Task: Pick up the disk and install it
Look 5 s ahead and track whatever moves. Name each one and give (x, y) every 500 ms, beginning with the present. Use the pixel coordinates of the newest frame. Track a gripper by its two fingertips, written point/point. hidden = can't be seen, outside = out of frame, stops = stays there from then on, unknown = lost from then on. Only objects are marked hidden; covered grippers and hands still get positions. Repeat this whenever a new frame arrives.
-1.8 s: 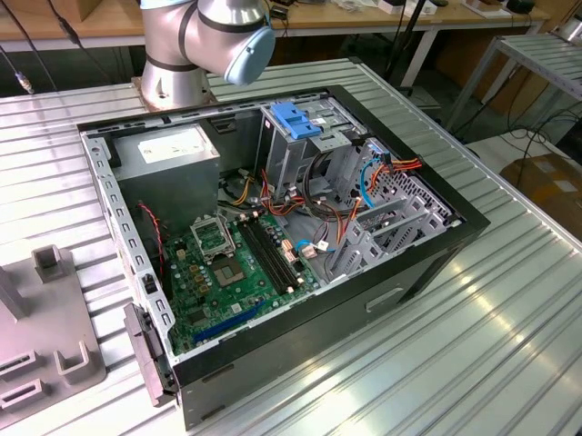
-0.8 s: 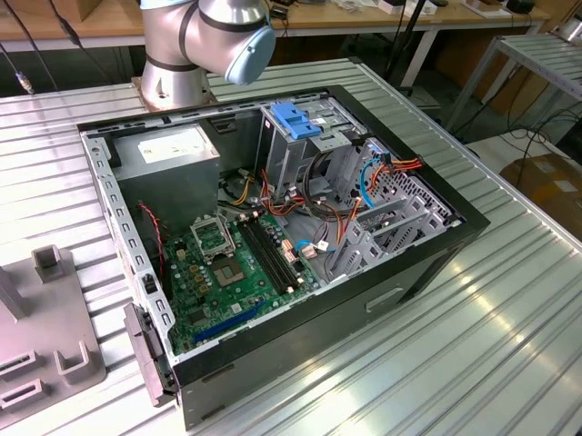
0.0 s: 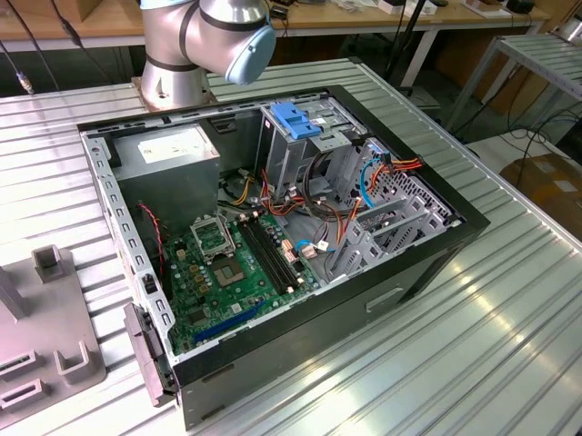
hard disk in blue caddy: hidden hidden hidden hidden hidden (5, 134) (6, 128) (9, 119) (12, 109) (14, 99) (17, 89)

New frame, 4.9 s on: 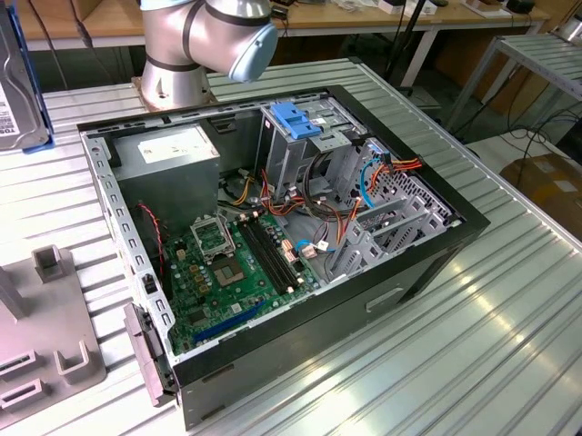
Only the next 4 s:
hard disk in blue caddy: (16, 91) (21, 85) (25, 81) (32, 78) (39, 75) (44, 73) (51, 72) (61, 71) (75, 69)
gripper: outside outside outside outside outside outside outside (6, 27)/(11, 44) (24, 26)/(30, 42)

